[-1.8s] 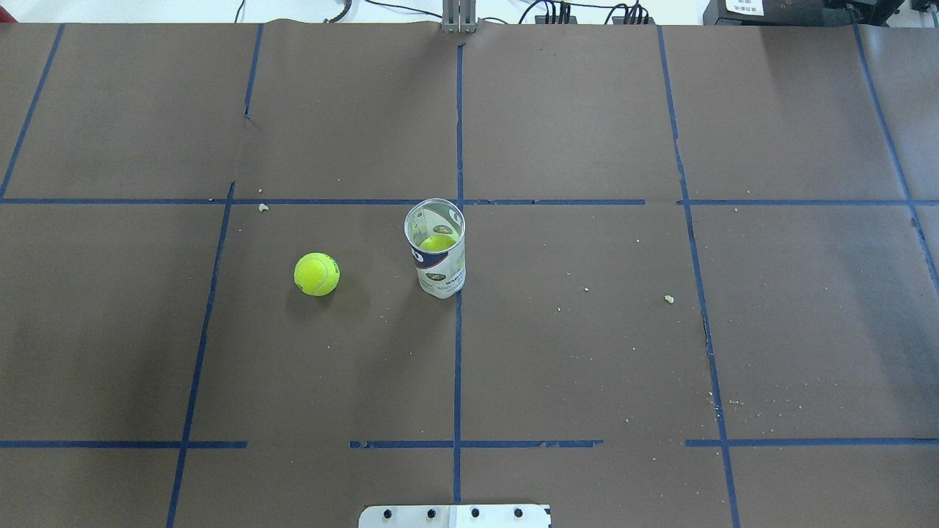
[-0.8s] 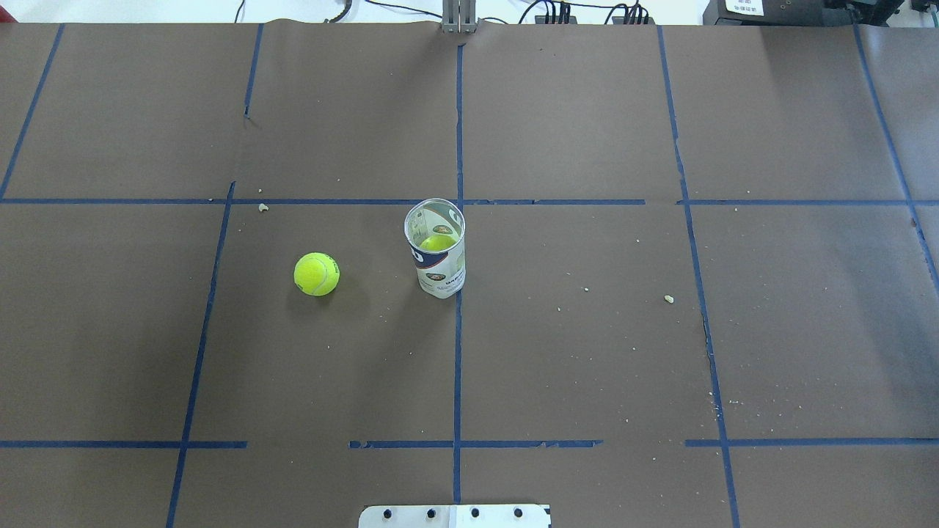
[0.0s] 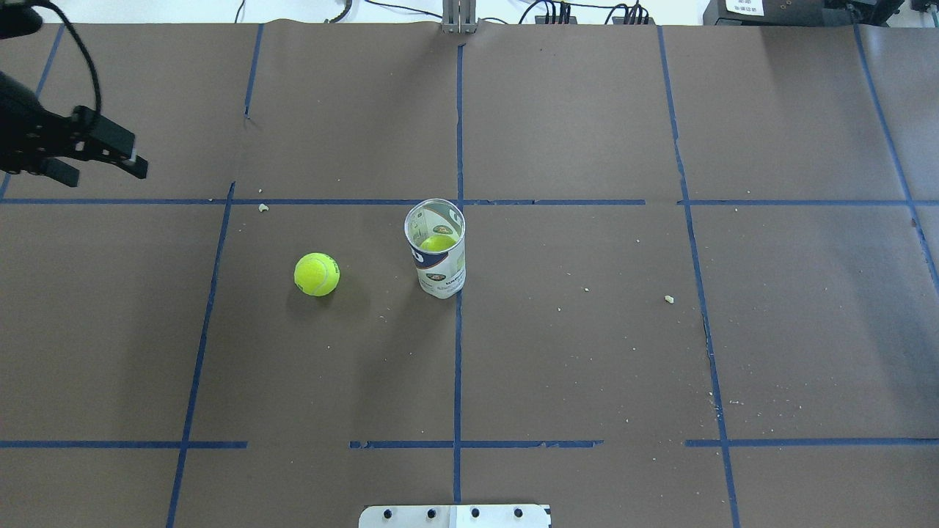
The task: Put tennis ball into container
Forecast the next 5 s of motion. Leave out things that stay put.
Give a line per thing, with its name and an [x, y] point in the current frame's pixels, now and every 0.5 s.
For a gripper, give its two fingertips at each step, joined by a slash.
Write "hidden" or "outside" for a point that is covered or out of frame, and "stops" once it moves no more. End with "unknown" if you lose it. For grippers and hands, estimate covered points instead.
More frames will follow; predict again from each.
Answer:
yellow-green tennis ball: [317, 274] [317, 274] [317, 274] [317, 274] [317, 274] [317, 274] [318, 273] [315, 263] [296, 229] [319, 203] [382, 195]
robot's left gripper: [70, 178]/[135, 172] [195, 204]/[259, 203] [253, 239]/[312, 240] [267, 258]/[323, 260] [276, 264]/[329, 267] [290, 271]/[342, 273] [294, 273]/[344, 275] [301, 265]/[337, 266] [278, 230]/[319, 231] [267, 194]/[317, 192] [364, 199]/[413, 193]

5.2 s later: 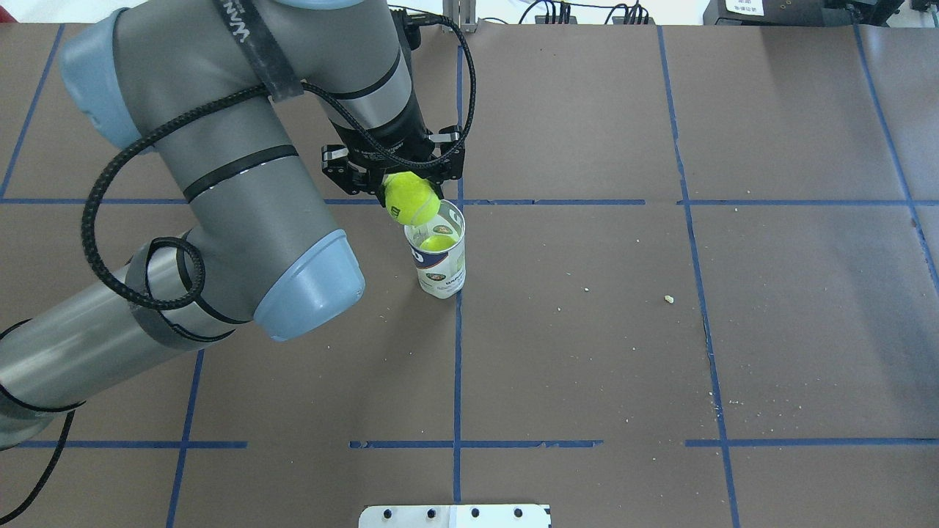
yellow-green tennis ball: [412, 198] [429, 208] [434, 220] [436, 235] stops
robot's left gripper: [387, 201]/[435, 194] [406, 210]/[452, 205] [403, 214]/[459, 207] [394, 209]/[465, 202] [298, 145]/[371, 147] [94, 86]/[166, 95] outside outside outside outside outside

